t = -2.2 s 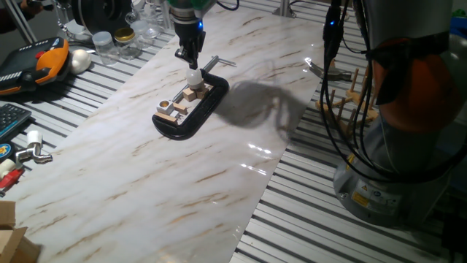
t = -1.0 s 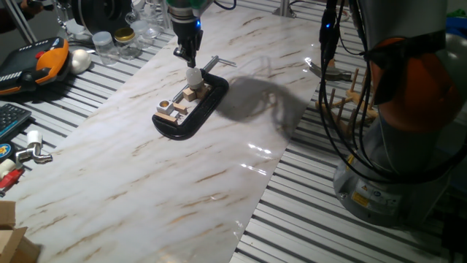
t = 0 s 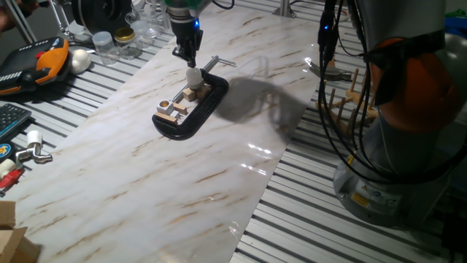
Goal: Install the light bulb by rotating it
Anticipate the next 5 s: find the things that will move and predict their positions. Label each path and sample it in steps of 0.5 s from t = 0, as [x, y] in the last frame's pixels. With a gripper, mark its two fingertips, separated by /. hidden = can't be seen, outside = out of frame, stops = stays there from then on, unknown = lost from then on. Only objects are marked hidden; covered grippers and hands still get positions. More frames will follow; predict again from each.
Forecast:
gripper: [191, 65]/[191, 65] [191, 65]/[191, 65] [191, 66]/[191, 65] [188, 68]/[194, 62] [187, 70]/[198, 58] [190, 72]/[198, 62] [187, 74]/[199, 61] [187, 76]/[199, 63] [187, 78]/[199, 65] stops

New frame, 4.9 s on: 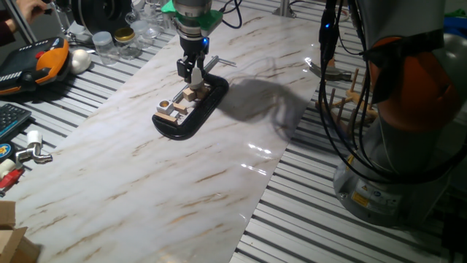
white light bulb: [195, 79] [195, 79] [195, 78] [195, 78] [195, 76] [193, 72] [191, 70] [187, 68] [181, 69] [172, 72] [166, 75]
gripper: [187, 81]/[199, 68] [189, 81]/[197, 71] [189, 80]/[197, 71] [189, 80]/[197, 71] [189, 78]/[197, 69] [187, 73]/[195, 65] [186, 70]/[193, 62] [182, 69]/[190, 60] [175, 69]/[183, 60] [167, 71]/[176, 62] [160, 74]/[168, 65]

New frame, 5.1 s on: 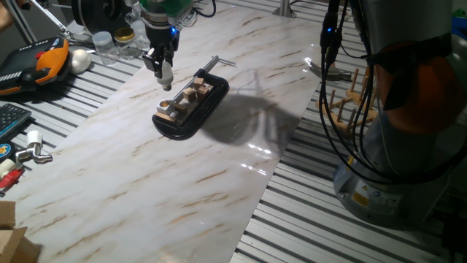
white light bulb: [165, 76] [163, 79] [163, 81] [162, 83] [162, 84] [162, 84] [162, 85] [162, 86] [161, 88] stops
gripper: [159, 75]/[167, 66] [157, 78]/[166, 69] [157, 80]/[166, 71] [156, 82]/[166, 74] [156, 84]/[166, 75] [156, 84]/[166, 75] [156, 84]/[166, 75] [155, 85]/[164, 76] [154, 87]/[163, 78] stops

